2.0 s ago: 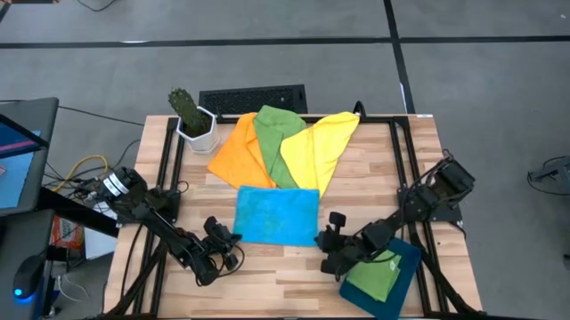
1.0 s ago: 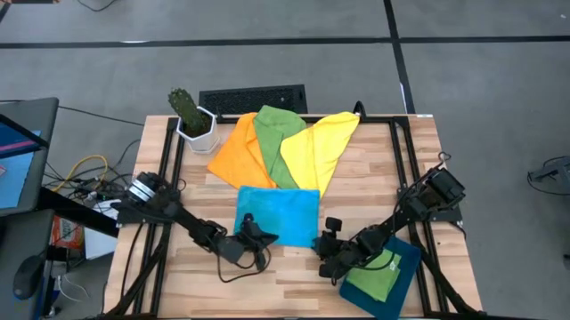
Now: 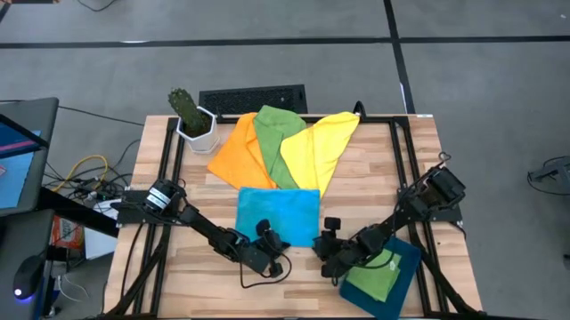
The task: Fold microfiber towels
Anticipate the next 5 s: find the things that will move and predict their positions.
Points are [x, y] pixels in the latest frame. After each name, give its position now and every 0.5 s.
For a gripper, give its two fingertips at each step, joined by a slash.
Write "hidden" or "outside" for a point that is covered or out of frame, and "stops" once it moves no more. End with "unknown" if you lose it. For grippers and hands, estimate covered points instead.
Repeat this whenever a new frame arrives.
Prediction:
light blue microfiber towel: [277, 217] [278, 218] [275, 218] [272, 218] [270, 218] stops
robot's left gripper: [288, 245]/[288, 245] [288, 247]/[288, 247] [283, 247]/[283, 247] [283, 249]/[283, 249] [283, 249]/[283, 249] [283, 250]/[283, 250] [273, 251]/[273, 251] [267, 248]/[267, 248] stops
robot's right gripper: [313, 248]/[313, 240] [314, 247]/[314, 246] [306, 247]/[306, 245] [288, 239]/[288, 238] [281, 240]/[281, 239] [280, 241]/[280, 240] [275, 245]/[275, 244] [273, 244]/[273, 243] [272, 247]/[272, 245] [272, 249]/[271, 245] [273, 250]/[271, 238]

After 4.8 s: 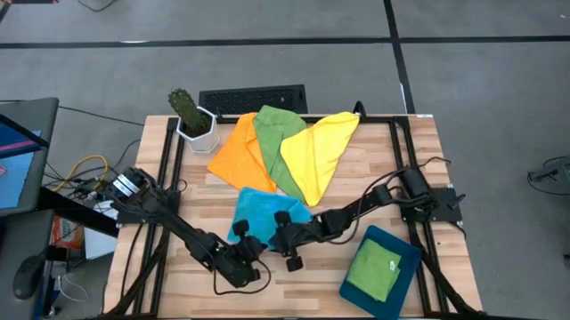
robot's right gripper: [270, 251]/[267, 241] [292, 242]/[290, 232] [300, 237]/[299, 227] [299, 228]/[299, 220] [298, 222]/[298, 220] [288, 216]/[288, 216] [283, 212]/[282, 204] [301, 216]/[301, 207] [299, 224]/[298, 217] [283, 201]/[283, 194] [299, 216]/[299, 209]

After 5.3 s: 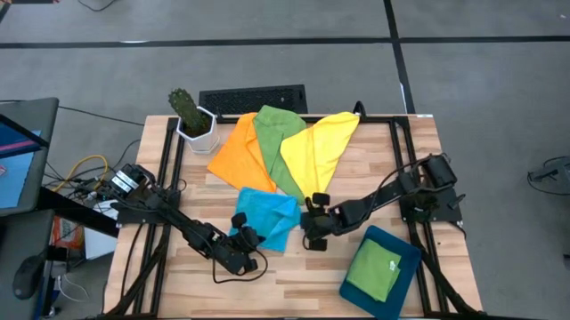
robot's right gripper: [305, 224]/[306, 217] [294, 217]/[294, 211] [287, 210]/[288, 204] [282, 202]/[283, 196] [282, 200]/[283, 194] [283, 208]/[284, 202] [278, 196]/[279, 190] [274, 203]/[275, 196] [273, 209]/[275, 203] [273, 234]/[273, 227] [273, 246]/[273, 239]

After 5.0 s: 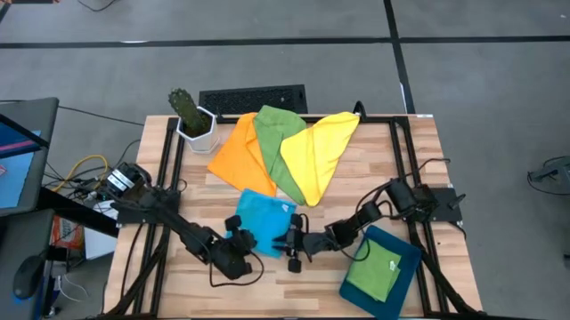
light blue microfiber towel: [261, 223] [261, 223] [261, 223] [261, 223] [261, 223] [262, 222] [264, 222] [270, 223] [271, 228] stops
robot's left gripper: [255, 242]/[255, 242] [240, 239]/[240, 239] [229, 237]/[229, 237] [228, 237]/[228, 237] [227, 237]/[229, 238] [229, 238]/[229, 238] [234, 235]/[234, 235] [259, 239]/[259, 239] [265, 239]/[265, 239] stops
robot's right gripper: [273, 246]/[273, 239] [262, 251]/[262, 244] [262, 250]/[262, 244] [262, 250]/[262, 243] [262, 249]/[262, 243] [258, 250]/[258, 243] [259, 247]/[259, 242] [259, 249]/[259, 246] [265, 253]/[265, 251] [262, 264]/[261, 256] [270, 251]/[270, 246]

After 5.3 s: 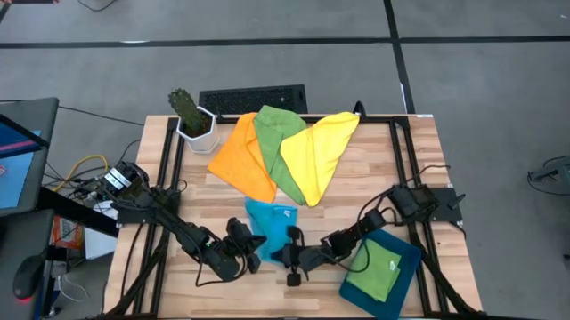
light blue microfiber towel: [272, 230] [279, 230] [280, 231] [280, 231] [280, 232] [280, 233] [281, 234] [283, 236] [284, 238] [286, 241] [288, 244]
robot's left gripper: [267, 239]/[267, 239] [274, 251]/[274, 251] [275, 247]/[275, 247] [278, 249]/[278, 249] [279, 247]/[279, 247] [288, 255]/[288, 255] [290, 257]/[290, 257] [293, 260]/[293, 260] [296, 265]/[296, 265] [294, 271]/[294, 271] [295, 274]/[295, 277]
robot's right gripper: [271, 257]/[272, 254] [270, 256]/[270, 252] [281, 250]/[281, 247] [281, 227]/[282, 224] [283, 227]/[284, 224] [285, 226]/[285, 223] [293, 224]/[294, 221] [297, 223]/[298, 220] [293, 230]/[294, 227] stops

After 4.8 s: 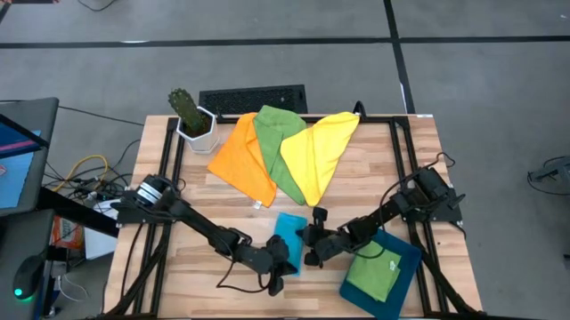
robot's left gripper: [296, 273]/[296, 273] [293, 272]/[293, 281] [286, 266]/[286, 266] [288, 269]/[288, 269] [287, 269]/[287, 269] [288, 267]/[288, 267] [286, 255]/[287, 255] [285, 253]/[285, 253] [284, 254]/[284, 254] [267, 258]/[267, 259] [259, 257]/[259, 257]
robot's right gripper: [296, 232]/[296, 230] [296, 232]/[297, 230] [296, 232]/[296, 230] [280, 226]/[280, 225] [278, 222]/[279, 221] [289, 252]/[289, 251] [294, 262]/[294, 261] [298, 255]/[298, 254] [299, 236]/[299, 232] [283, 216]/[285, 202] [282, 219]/[285, 206]

